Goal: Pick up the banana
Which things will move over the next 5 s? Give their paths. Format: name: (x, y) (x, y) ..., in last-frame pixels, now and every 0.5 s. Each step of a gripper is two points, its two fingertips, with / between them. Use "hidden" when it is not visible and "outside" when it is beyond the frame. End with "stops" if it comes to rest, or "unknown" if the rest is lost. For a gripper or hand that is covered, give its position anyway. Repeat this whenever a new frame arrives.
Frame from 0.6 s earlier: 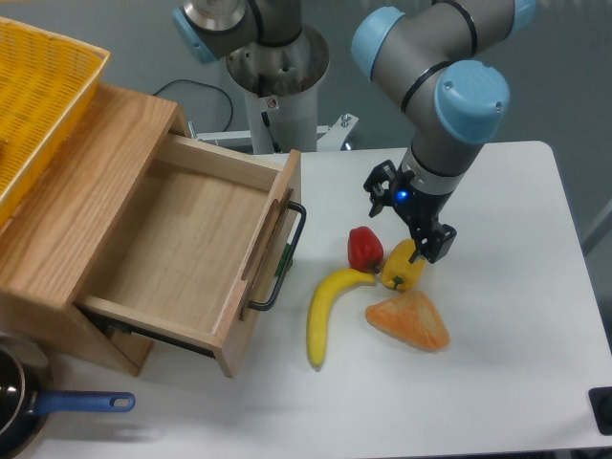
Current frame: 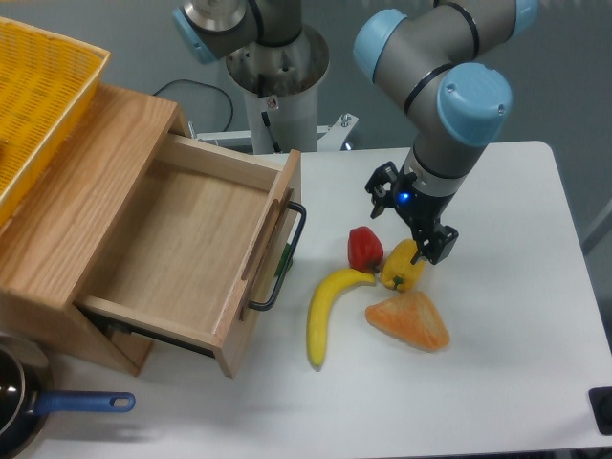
gripper: (415, 259)/(377, 217) (424, 268)/(386, 227) (421, 285)/(378, 250) (399, 298)/(357, 264) (385, 315)/(345, 279) (382, 319)/(342, 284) (372, 323)/(333, 289) (361, 327)/(324, 293) (351, 332)/(315, 297) (345, 332)/(310, 297) (339, 332)/(304, 298)

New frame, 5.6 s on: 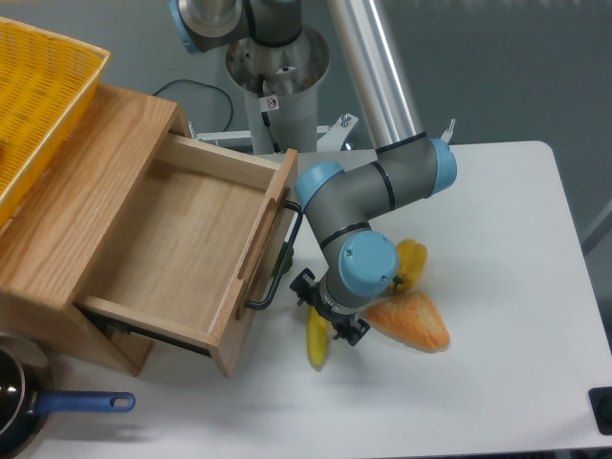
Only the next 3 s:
yellow banana: (328, 307) (328, 307) (337, 320) (345, 322) (364, 324) (387, 321) (392, 317)
triangular bread: (410, 320) (410, 320) (447, 377) (454, 391) stops
gripper: (337, 333)/(303, 302) (334, 331)/(305, 304) (330, 325)/(317, 314) (334, 327)/(321, 315) (353, 335)/(339, 323) (379, 329)/(367, 314) (380, 323)/(371, 307)

